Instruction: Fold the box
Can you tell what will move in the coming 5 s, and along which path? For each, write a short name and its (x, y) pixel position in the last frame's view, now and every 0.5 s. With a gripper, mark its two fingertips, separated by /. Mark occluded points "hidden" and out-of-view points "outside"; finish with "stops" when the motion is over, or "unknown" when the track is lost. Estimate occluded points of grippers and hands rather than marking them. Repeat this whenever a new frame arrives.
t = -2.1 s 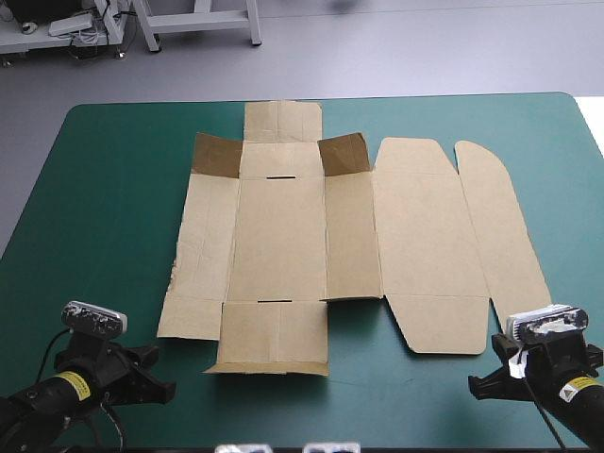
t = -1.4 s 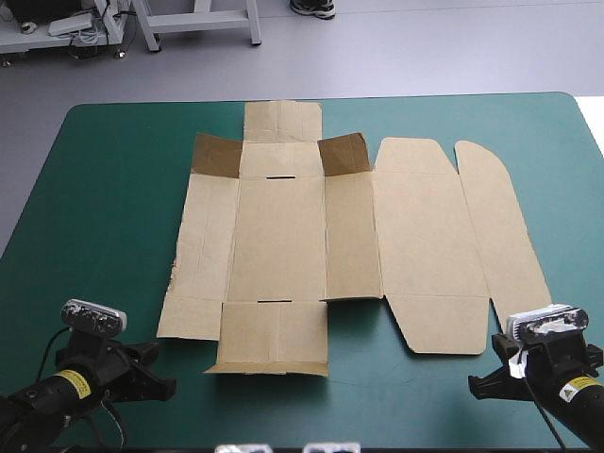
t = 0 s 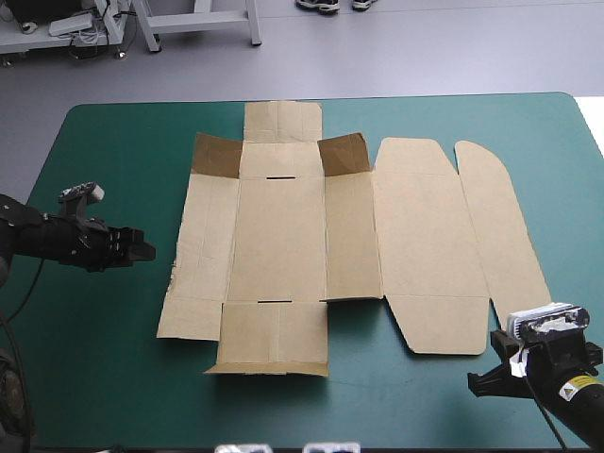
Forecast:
brown cardboard box: (351, 243) (352, 243) (354, 243) (356, 242) (362, 242) (371, 257) (380, 272) (369, 292) (347, 301) (335, 311) (329, 316)
left gripper: (155, 252)/(133, 262) (191, 259)/(159, 272) (225, 265)/(195, 273) (220, 263)/(213, 265) (228, 250)/(222, 251) (244, 214)/(240, 212) (260, 179)/(257, 174) (284, 181)/(281, 174) (283, 193)/(281, 187) (271, 210)/(269, 204) (267, 218)/(266, 210)
right gripper: (492, 336)/(497, 331) (491, 336)/(497, 331) (490, 336)/(495, 331) (489, 336)/(494, 331) (490, 334)/(496, 329) (497, 317)/(503, 311) (504, 300)/(511, 294) (507, 255)/(514, 249) (491, 202)/(495, 195) (471, 165)/(474, 157) (444, 159)/(445, 152)

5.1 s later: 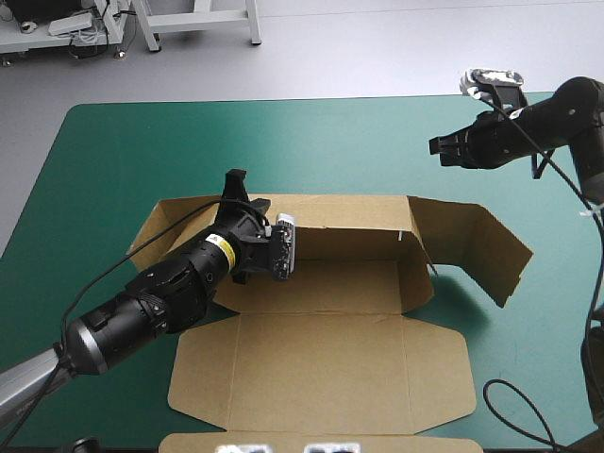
brown cardboard box: (328, 317) (310, 316) (296, 316) (292, 316) (290, 316) (289, 316) (288, 316) (288, 316) (294, 314) (311, 304) (324, 292)
left gripper: (266, 219)/(266, 210) (258, 217)/(258, 209) (249, 218)/(248, 210) (246, 218)/(245, 210) (246, 218)/(245, 210) (246, 218)/(245, 210) (245, 218)/(244, 210) (245, 222)/(243, 212) (252, 233)/(249, 213) (276, 243)/(270, 203) (268, 244)/(253, 198)
right gripper: (440, 159)/(440, 152) (417, 190)/(417, 183) (412, 214)/(412, 207) (400, 242)/(399, 236) (392, 270)/(392, 264) (384, 282)/(391, 270) (365, 277)/(383, 257) (359, 261)/(378, 243) (371, 242)/(384, 233) (383, 226)/(392, 221) (394, 211)/(401, 207)

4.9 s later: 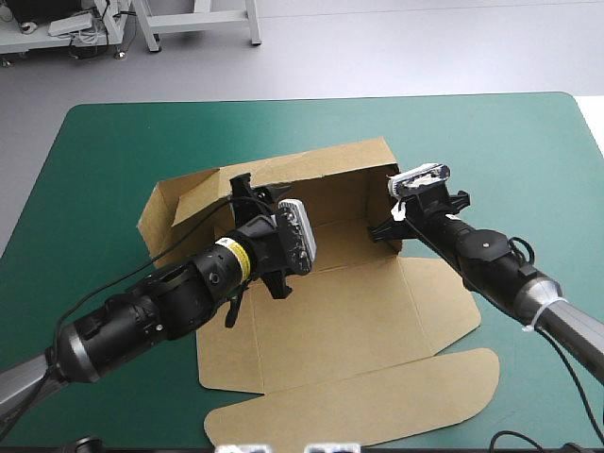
brown cardboard box: (322, 289) (330, 300) (339, 310) (346, 311) (345, 314) (345, 314) (349, 306) (354, 292) (359, 278) (362, 272) (363, 269)
left gripper: (298, 238)/(290, 188) (193, 259)/(161, 224) (87, 279)/(33, 260) (157, 280)/(115, 256) (181, 253)/(157, 236) (146, 247)/(137, 238) (122, 241)/(118, 236) (104, 236)/(101, 231) (87, 231)/(83, 226) (132, 230)/(130, 225) (195, 229)/(195, 225)
right gripper: (389, 210)/(396, 206) (406, 215)/(413, 211) (423, 220)/(429, 217) (414, 207)/(421, 205) (403, 208)/(421, 204) (406, 209)/(424, 205) (414, 205)/(431, 201) (426, 198)/(440, 195) (439, 191)/(449, 188) (441, 188)/(450, 185) (440, 185)/(449, 182)

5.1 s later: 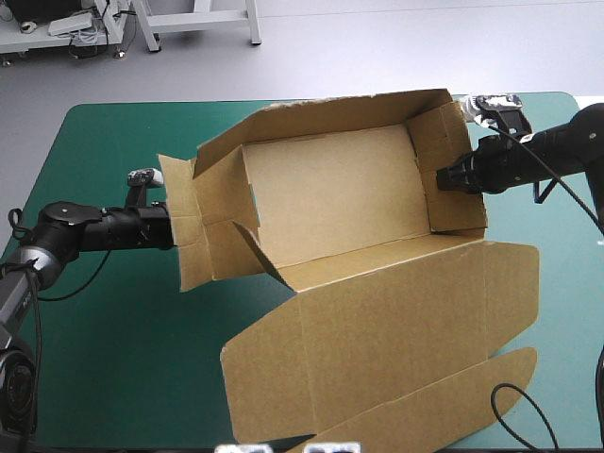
brown cardboard box: (363, 268) (375, 273) (395, 273) (396, 270) (395, 268) (388, 264) (353, 261) (323, 261) (325, 286) (326, 307) (323, 319)
left gripper: (210, 229)/(210, 225) (233, 210)/(233, 205) (279, 217)/(279, 212) (281, 203)/(281, 198) (286, 197)/(286, 191) (291, 186)/(290, 180) (268, 182)/(261, 178) (248, 179)/(235, 178) (250, 197)/(239, 196) (252, 216)/(242, 215) (251, 241)/(239, 238)
right gripper: (440, 184)/(449, 181) (445, 188)/(455, 185) (454, 185)/(462, 182) (453, 182)/(462, 179) (454, 179)/(462, 176) (451, 176)/(459, 173) (422, 173)/(431, 171) (397, 174)/(406, 172) (399, 202)/(408, 201) (398, 229)/(407, 227) (389, 248)/(401, 244)

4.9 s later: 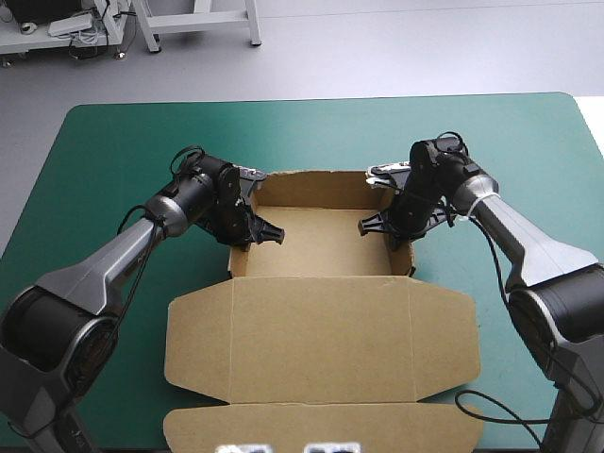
brown cardboard box: (323, 318) (323, 321) (319, 322) (319, 322) (346, 306) (380, 287) (413, 268) (469, 254) (500, 252) (510, 259) (510, 260)
left gripper: (251, 236)/(242, 235) (250, 255)/(232, 246) (240, 210)/(225, 206) (160, 305)/(149, 299) (142, 338)/(133, 331) (138, 356)/(131, 350) (134, 375)/(128, 369) stops
right gripper: (392, 246)/(401, 243) (379, 252)/(400, 244) (380, 213)/(397, 213) (381, 216)/(398, 216) (404, 203)/(419, 203) (433, 185)/(444, 185) (461, 168)/(469, 167) (544, 170)/(552, 170) (585, 178)/(593, 179) (587, 177)/(602, 178) (573, 161)/(601, 167)

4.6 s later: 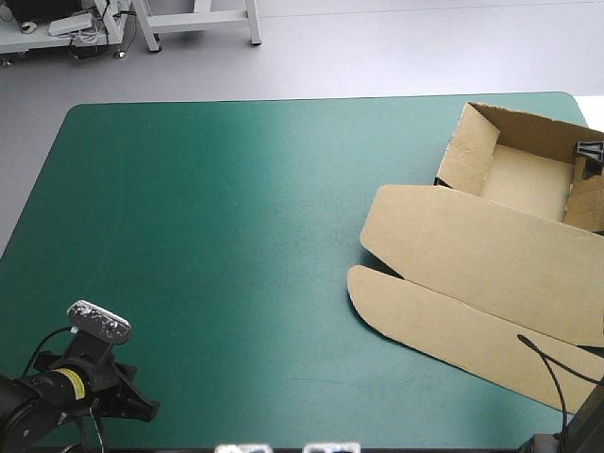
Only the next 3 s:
left gripper: (135, 374)/(129, 368) (136, 371)/(131, 366) (139, 368)/(133, 362) (144, 358)/(139, 352) (149, 349)/(145, 344) (157, 351)/(153, 345) (165, 352)/(161, 346)
right gripper: (584, 176)/(602, 176) (569, 155)/(600, 164) (546, 145)/(587, 159) (481, 203)/(507, 202) (429, 260)/(442, 245) (450, 307)/(462, 296) (472, 354)/(483, 347)

